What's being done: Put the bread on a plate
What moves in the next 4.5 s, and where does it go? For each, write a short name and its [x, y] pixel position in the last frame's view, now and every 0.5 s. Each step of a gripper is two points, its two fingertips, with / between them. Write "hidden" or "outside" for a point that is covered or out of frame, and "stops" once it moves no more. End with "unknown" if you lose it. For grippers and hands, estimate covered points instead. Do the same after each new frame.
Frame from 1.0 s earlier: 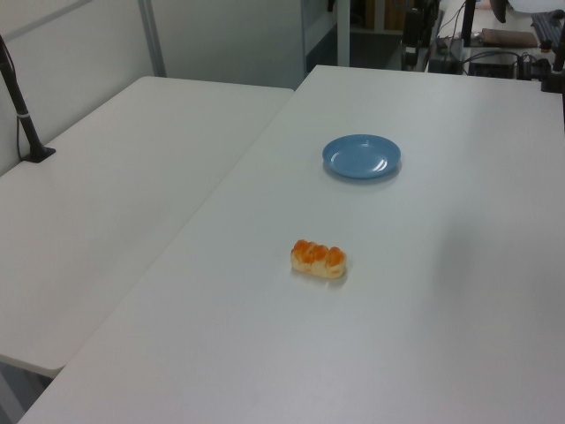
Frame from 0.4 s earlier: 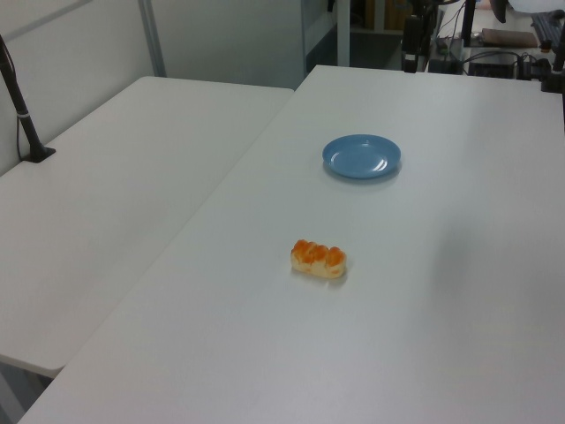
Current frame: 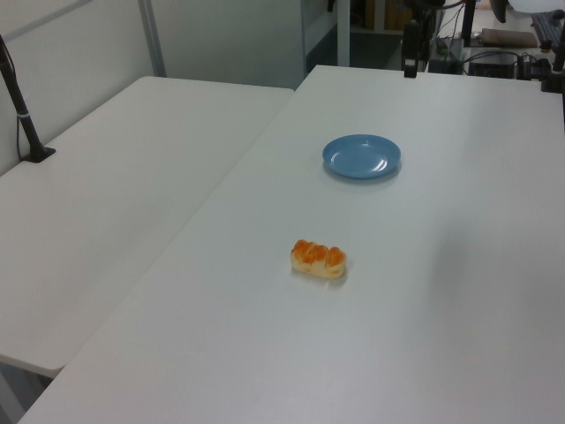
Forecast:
bread roll: [318, 259] [318, 259] [318, 259] [318, 259] [315, 256] [327, 176] [357, 145] [363, 157] stops
gripper: [422, 60]/[410, 77] [382, 122]/[368, 142] [342, 201]/[326, 225] [327, 241]/[313, 265] [319, 256]/[313, 268] [329, 171]/[325, 179] [364, 141]/[361, 148] [367, 150]/[362, 163] [371, 105]/[363, 123] [406, 60]/[392, 77]

